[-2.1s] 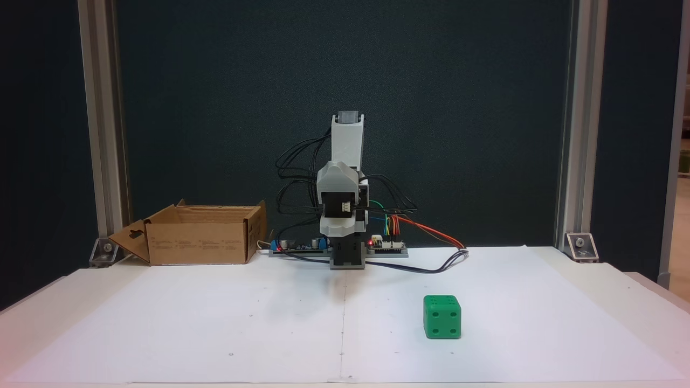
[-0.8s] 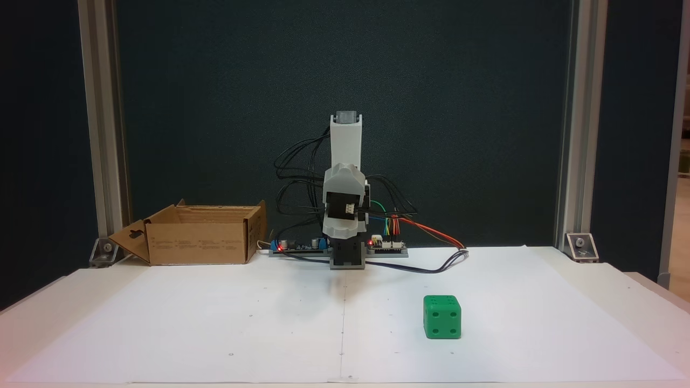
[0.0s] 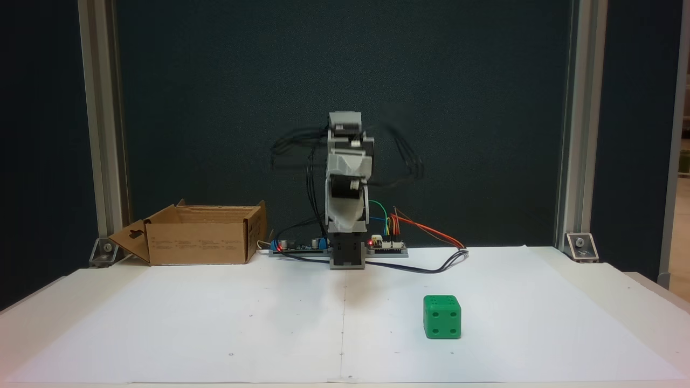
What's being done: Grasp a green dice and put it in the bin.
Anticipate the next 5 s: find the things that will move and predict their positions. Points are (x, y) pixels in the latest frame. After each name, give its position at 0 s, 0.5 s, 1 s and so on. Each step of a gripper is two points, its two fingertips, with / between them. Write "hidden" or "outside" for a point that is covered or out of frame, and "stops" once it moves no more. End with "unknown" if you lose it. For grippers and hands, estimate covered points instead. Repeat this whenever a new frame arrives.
gripper: (360, 174)/(354, 217) (385, 177)/(386, 200) (418, 204)/(416, 207) (438, 214)/(439, 215) (440, 250)/(441, 243) (447, 285)/(447, 273) (462, 292)/(457, 278) (462, 298)/(457, 283) (455, 306)/(451, 289) (459, 325)/(454, 306) (450, 331)/(448, 311)

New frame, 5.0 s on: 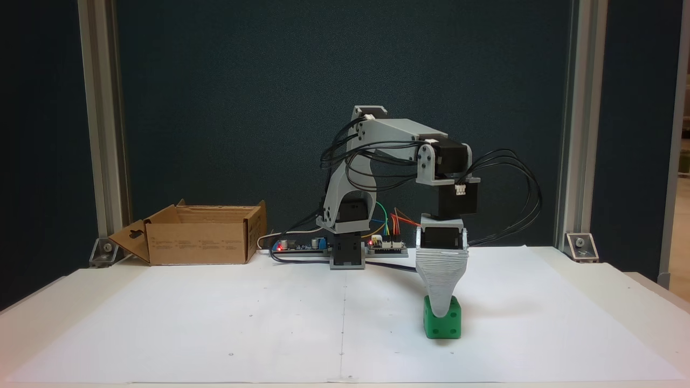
green dice: (442, 317) (442, 317) (442, 317) (441, 316) (438, 314) (427, 221) (364, 190) (232, 160) (209, 171) hidden hidden
gripper: (450, 331)/(448, 311) (447, 343)/(446, 322) (448, 350)/(447, 328) (447, 352)/(446, 334) (442, 349)/(443, 338) (432, 250)/(432, 245) (369, 211)/(379, 212) (200, 165)/(220, 174) (191, 186)/(208, 190) (176, 200)/(206, 207) (154, 119)/(190, 145)

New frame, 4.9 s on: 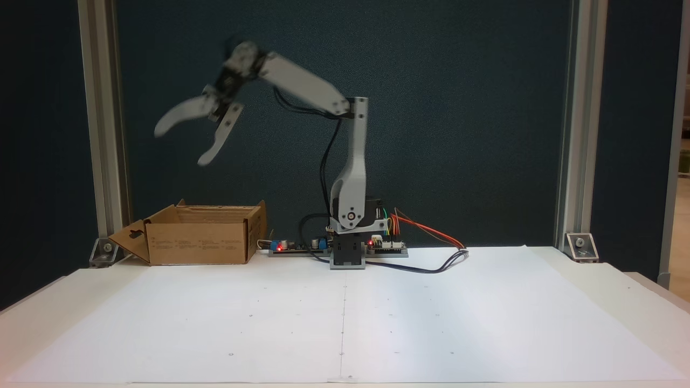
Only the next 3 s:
gripper: (149, 138)/(185, 159) (273, 79)/(294, 119) (340, 148)/(346, 186) (315, 228)/(325, 259) (325, 192)/(332, 235) (343, 142)/(348, 187) (339, 135)/(343, 178)

